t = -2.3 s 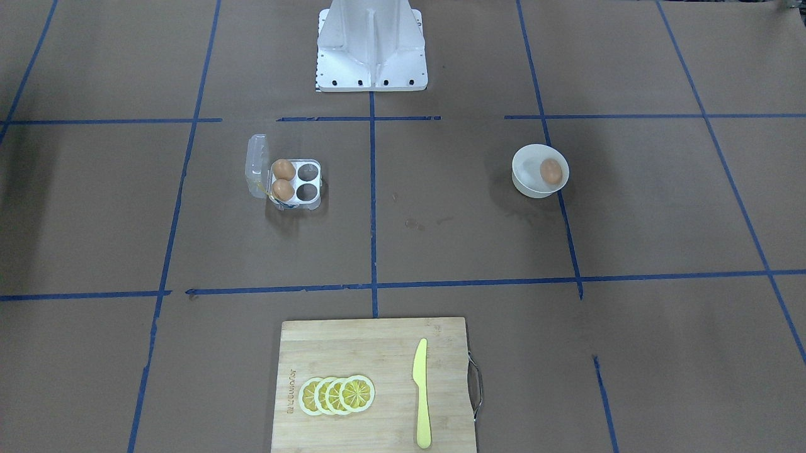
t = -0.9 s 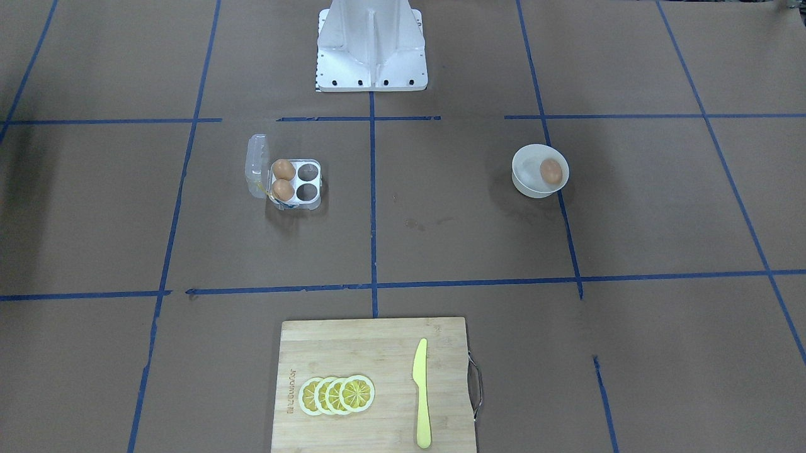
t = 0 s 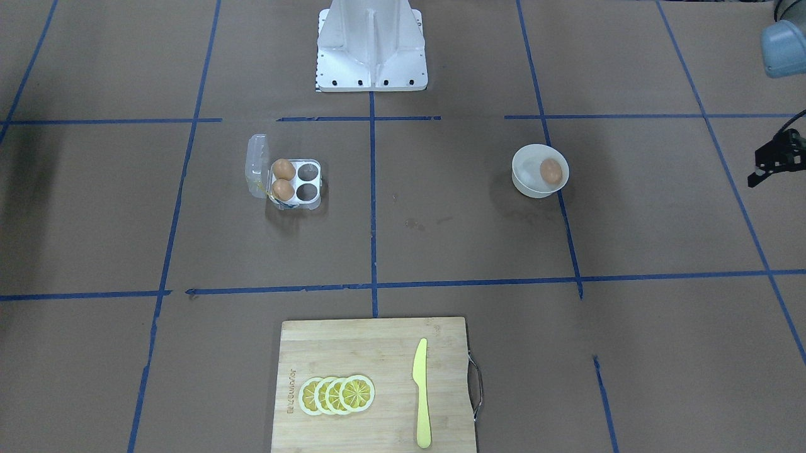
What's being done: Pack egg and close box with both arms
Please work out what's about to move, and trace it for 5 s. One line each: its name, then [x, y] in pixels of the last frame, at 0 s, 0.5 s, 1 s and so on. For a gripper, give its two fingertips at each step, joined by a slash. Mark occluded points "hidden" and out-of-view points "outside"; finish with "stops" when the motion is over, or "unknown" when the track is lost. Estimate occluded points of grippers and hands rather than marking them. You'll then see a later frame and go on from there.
robot's left gripper: outside/[753, 183] [677, 178]/[627, 165] [579, 160]/[533, 156] [578, 165]/[538, 167] [578, 171]/[542, 173] [567, 173]/[534, 174] [562, 172]/[532, 174] stops

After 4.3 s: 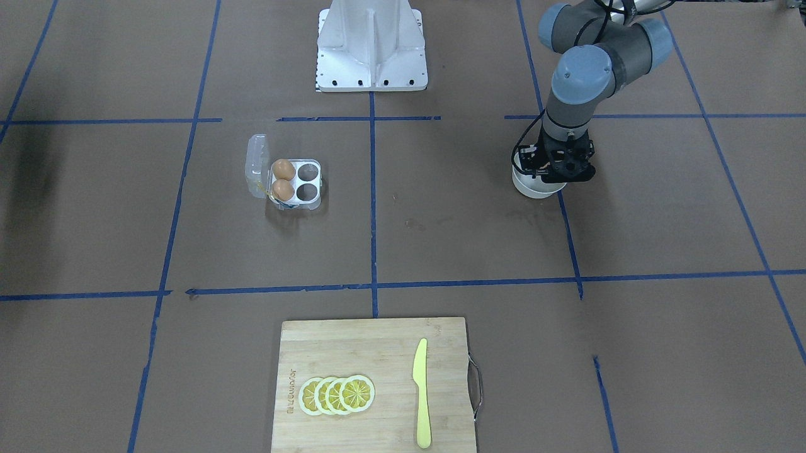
brown egg: hidden hidden hidden [528, 166] [462, 167] [404, 166] [356, 164] [313, 162] [311, 163] stops
robot's left gripper: [562, 174]/[534, 176] [558, 171]/[533, 173] [554, 171]/[533, 172] [540, 164]/[517, 165] [486, 156]/[462, 155] [400, 174]/[377, 169] [337, 169]/[315, 163] [325, 164]/[303, 157] [321, 165]/[299, 157] stops

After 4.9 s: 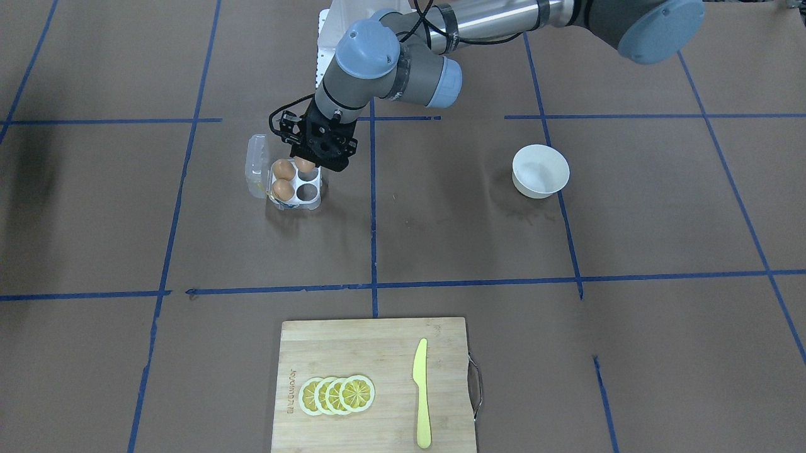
robot's left gripper: [316, 166]/[294, 157] [316, 164]/[294, 156] [315, 166]/[293, 157] [319, 167]/[289, 154] [325, 168]/[286, 152] [372, 189]/[334, 174] [490, 208]/[451, 190] [549, 212]/[509, 193] [564, 213]/[523, 194] [627, 218]/[584, 198] [703, 202]/[656, 185]
robot's right gripper: outside outside outside outside outside outside [71, 192]/[25, 200] [170, 192]/[158, 193] [302, 166]/[302, 166] [360, 129]/[360, 129] [356, 132]/[349, 132]

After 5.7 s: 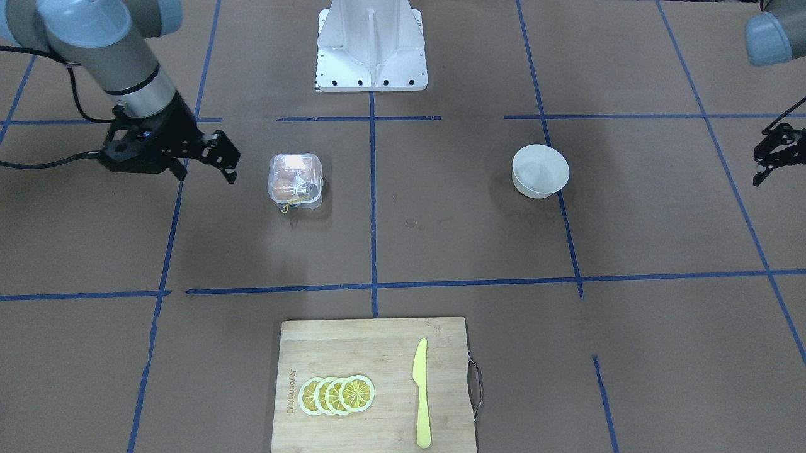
robot's left gripper: outside/[756, 183] outside outside outside outside outside outside outside stops
robot's right gripper: [236, 182]/[190, 180] [41, 190]/outside outside outside outside outside outside outside stops

